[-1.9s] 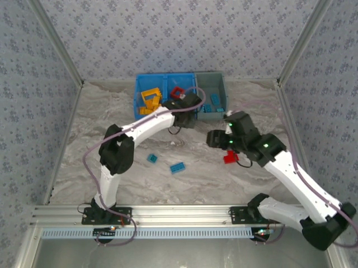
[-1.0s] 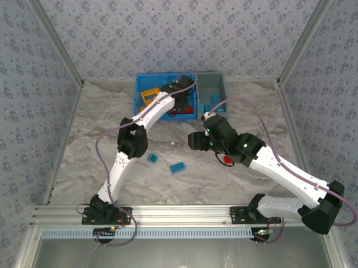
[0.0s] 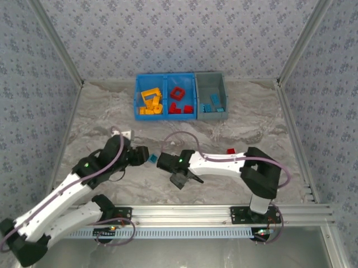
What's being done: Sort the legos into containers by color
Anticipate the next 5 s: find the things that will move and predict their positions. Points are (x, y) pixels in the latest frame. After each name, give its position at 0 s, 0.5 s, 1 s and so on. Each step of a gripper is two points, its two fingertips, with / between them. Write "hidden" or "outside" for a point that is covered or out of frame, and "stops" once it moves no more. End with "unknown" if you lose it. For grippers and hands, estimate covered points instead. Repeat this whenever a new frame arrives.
long teal lego brick: hidden (173, 157) hidden (173, 150) hidden hidden hidden hidden (205, 97) stops
robot's left gripper: (135, 152)/(146, 151) (133, 160)/(144, 159) (135, 161)/(146, 159) (140, 163)/(150, 161) (170, 149)/(181, 149) (201, 118)/(214, 121) (201, 116)/(214, 120) (201, 126)/(214, 130) (214, 147)/(227, 150) (224, 154)/(233, 166) (227, 158)/(231, 165)
robot's right gripper: (181, 180)/(193, 166) (178, 161)/(190, 151) (170, 156)/(182, 147) (173, 150)/(178, 146) (206, 114)/(212, 113) (205, 91)/(211, 91) (203, 95)/(212, 95) (213, 85)/(224, 86) (244, 120)/(259, 125) (255, 129)/(271, 135) (255, 128)/(271, 135)

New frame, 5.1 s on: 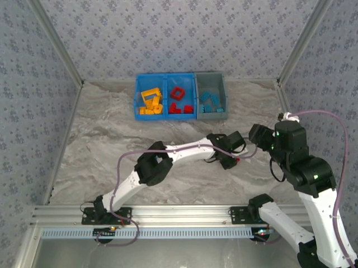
long red lego brick: (232, 159) (212, 155) hidden hidden hidden (180, 103) stops
robot's left gripper: (228, 160)/(231, 164) (208, 158)/(211, 161) (178, 112)/(183, 113) (178, 102)/(183, 102) (177, 99)/(187, 100) (137, 117)/(151, 115) (109, 169)/(125, 167) (113, 170)/(130, 167) (117, 168)/(133, 165) (150, 154)/(166, 154) (184, 130)/(201, 132)
robot's right gripper: (255, 128)/(271, 134) (234, 126)/(248, 128) (194, 136)/(207, 133) (192, 130)/(206, 126) (193, 131)/(208, 127) (169, 161)/(183, 152) (152, 169)/(163, 158) (151, 162)/(159, 154) (150, 160)/(156, 155) (187, 122)/(193, 121) (206, 103)/(213, 103)

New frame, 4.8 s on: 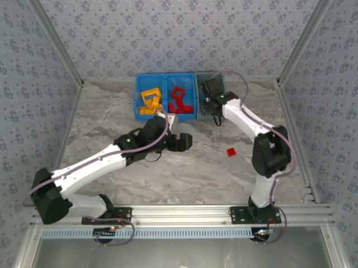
small red lego brick: (231, 152) (231, 152) (231, 152) hidden hidden hidden hidden hidden hidden hidden (187, 102)
robot's left gripper: (173, 138)/(190, 139) (195, 125)/(212, 128) (199, 127)/(217, 131) (207, 135)/(222, 141) (226, 148)/(236, 160) (228, 151)/(235, 160) (229, 153)/(233, 157) (205, 135)/(210, 138) (180, 106)/(185, 107) (184, 99)/(189, 99) (178, 100)/(189, 99)
robot's right gripper: (205, 109)/(212, 109) (209, 98)/(215, 99) (206, 99)/(216, 100) (233, 105)/(245, 109) (253, 129)/(268, 136) (255, 137)/(268, 145) (251, 139)/(264, 146) (234, 138)/(248, 142) (198, 136)/(212, 134) (187, 116)/(200, 115) (188, 114)/(202, 114)

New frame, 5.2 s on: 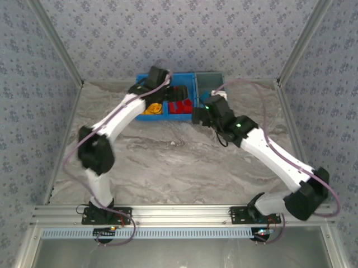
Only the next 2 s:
robot's left gripper: (166, 96)/(184, 93) (108, 140)/(128, 134) (95, 143)/(115, 138) (100, 130)/(119, 127) (98, 131)/(117, 128)
robot's right gripper: (197, 112)/(219, 114) (246, 128)/(267, 136) (246, 132)/(266, 137) (243, 126)/(262, 129) (241, 126)/(261, 129)

